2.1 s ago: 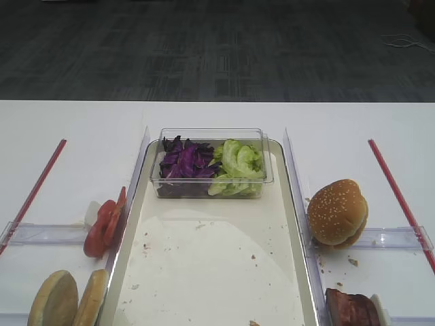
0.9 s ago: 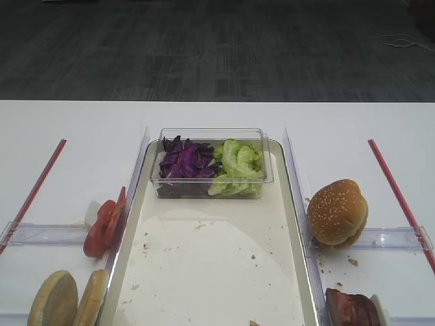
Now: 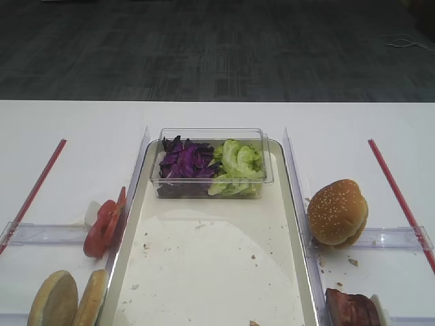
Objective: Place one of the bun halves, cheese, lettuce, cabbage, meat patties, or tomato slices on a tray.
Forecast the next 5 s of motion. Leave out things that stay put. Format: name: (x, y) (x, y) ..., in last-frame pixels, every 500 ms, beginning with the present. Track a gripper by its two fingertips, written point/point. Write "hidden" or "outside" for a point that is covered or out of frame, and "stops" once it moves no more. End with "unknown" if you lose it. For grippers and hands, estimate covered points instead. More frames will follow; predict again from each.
robot's left gripper: outside outside outside outside outside outside outside outside (9, 295)/(46, 299) (69, 286)/(104, 294) (84, 289)/(118, 297)

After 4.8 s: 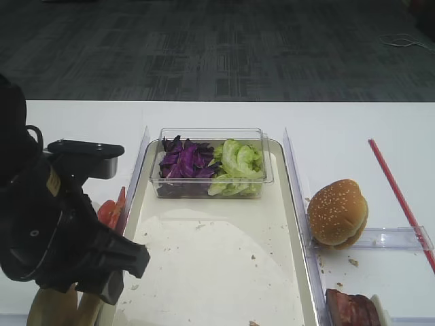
plain bun half: (90, 303) (90, 303) (83, 306) (73, 309) (76, 298) (96, 265) (109, 259) (145, 251) (182, 244) (210, 244) (215, 263)
robot's left gripper: (77, 290)/(112, 298) (86, 295)/(119, 303) (79, 303)/(100, 309) (71, 303)/(86, 307) (76, 290)/(88, 294) (83, 251)/(95, 255) (98, 245)/(109, 249) (141, 228)/(151, 227) (184, 226)/(192, 222) (193, 243)/(200, 238) (195, 259)/(202, 254)

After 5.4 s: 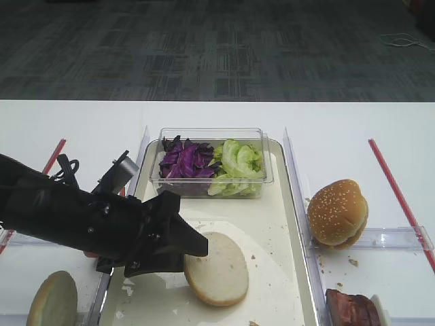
robot's left gripper: (190, 263)/(207, 250) (187, 264)/(208, 252) (143, 250)/(169, 248) (79, 225)/(107, 230) (74, 210)/(102, 215) (21, 196)/(52, 198) outside/(25, 191) outside outside outside outside

